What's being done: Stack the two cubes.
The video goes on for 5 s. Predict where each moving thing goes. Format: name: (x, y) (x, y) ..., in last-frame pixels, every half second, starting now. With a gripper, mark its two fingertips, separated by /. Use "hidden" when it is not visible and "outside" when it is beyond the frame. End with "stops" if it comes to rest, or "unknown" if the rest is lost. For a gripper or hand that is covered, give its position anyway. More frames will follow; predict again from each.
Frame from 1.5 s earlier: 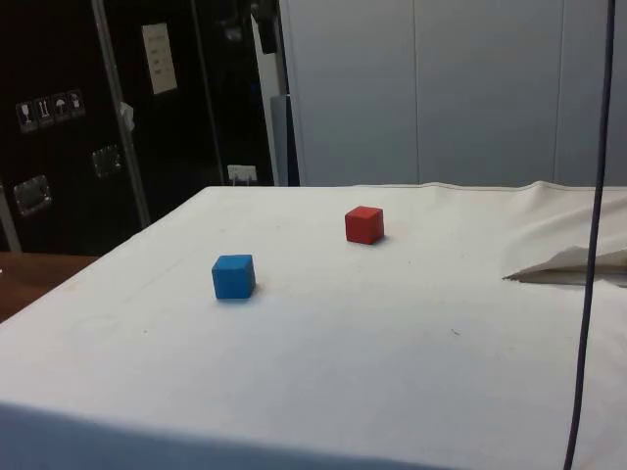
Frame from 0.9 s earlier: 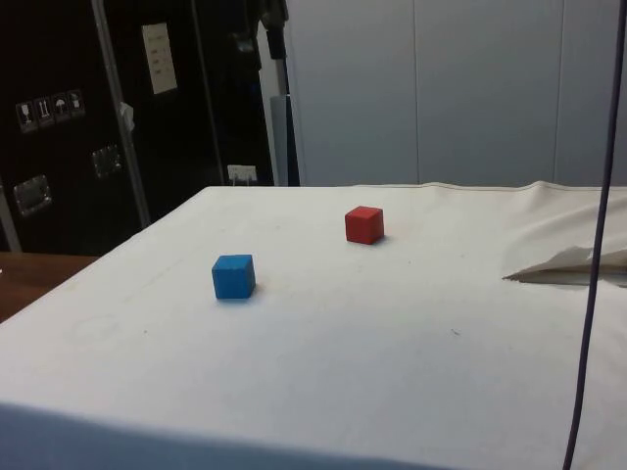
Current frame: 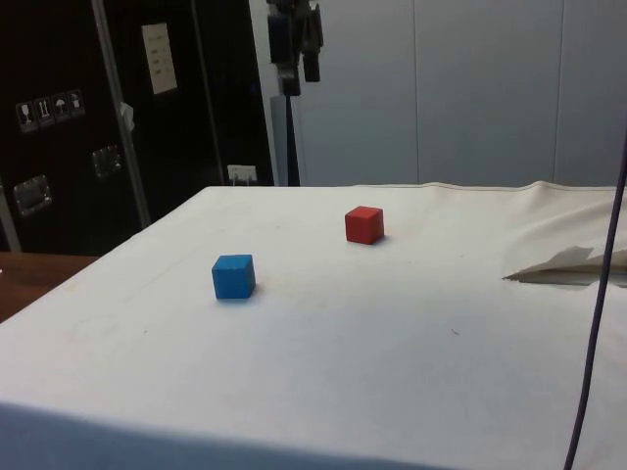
robot gripper: (292, 95)/(312, 80) (302, 112)/(323, 97) (312, 129)/(333, 113) (320, 145)/(342, 127) (332, 162)/(353, 143) (338, 177)/(359, 158) (345, 194)/(366, 174) (349, 208)/(371, 189) (352, 219)/(373, 198) (354, 225)/(376, 203) (355, 230)/(376, 209)

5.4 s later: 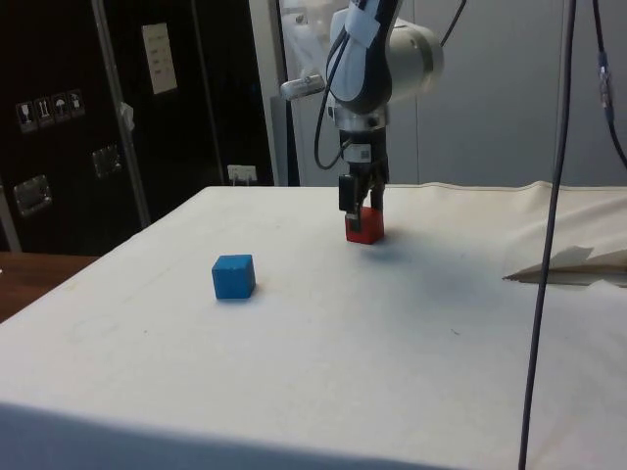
red cube: (364, 225) (364, 225) (364, 225) (362, 223) (352, 212) (338, 197) (323, 182) (308, 167) (296, 159) (283, 158) (269, 161)
robot gripper: (356, 231)/(377, 210) (356, 233)/(377, 211) (358, 234)/(375, 215) (358, 232)/(371, 214) (349, 221)/(362, 204) (334, 206)/(349, 189) (319, 191)/(333, 174) (304, 177)/(318, 161) (292, 167)/(307, 151) (279, 165)/(294, 149) (265, 168)/(281, 152)

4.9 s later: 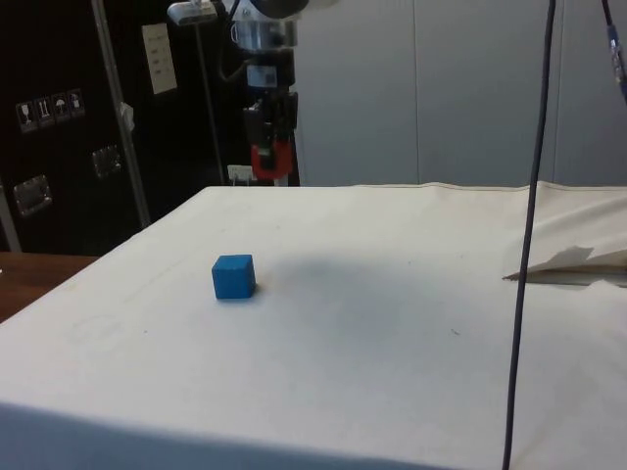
red cube: (271, 160) (258, 165) (249, 170) (238, 180) (231, 191) (227, 207) (226, 225) (226, 240) (224, 248) stops
robot gripper: (267, 167)/(283, 151) (254, 173)/(270, 155) (243, 179)/(260, 162) (233, 189)/(250, 171) (226, 201)/(243, 182) (223, 217)/(239, 198) (221, 235)/(238, 215) (220, 251)/(237, 230) (219, 258)/(236, 237) stops

